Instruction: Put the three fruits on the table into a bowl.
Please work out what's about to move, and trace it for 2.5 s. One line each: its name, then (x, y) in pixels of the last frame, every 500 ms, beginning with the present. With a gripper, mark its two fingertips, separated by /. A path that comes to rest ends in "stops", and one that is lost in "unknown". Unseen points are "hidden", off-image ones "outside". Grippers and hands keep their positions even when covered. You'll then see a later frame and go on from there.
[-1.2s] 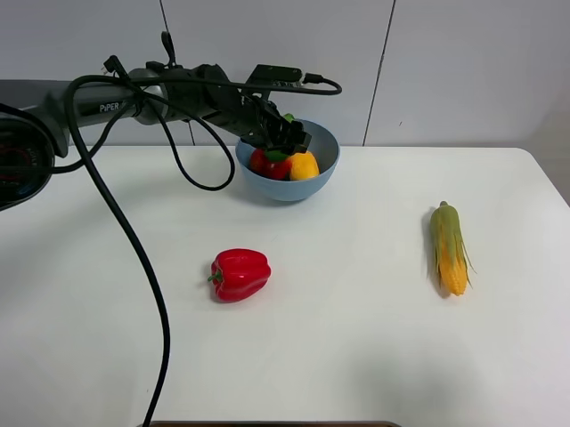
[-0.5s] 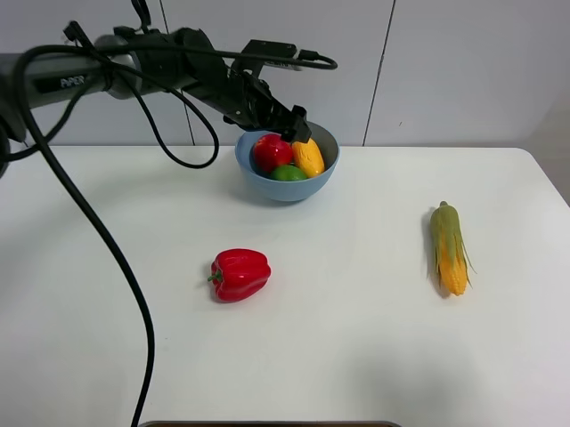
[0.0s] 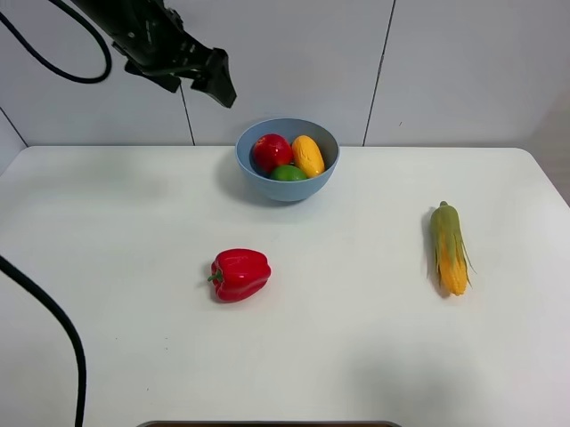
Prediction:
black robot gripper: (230, 107)/(174, 92) (129, 60)/(47, 40) outside outside outside outside

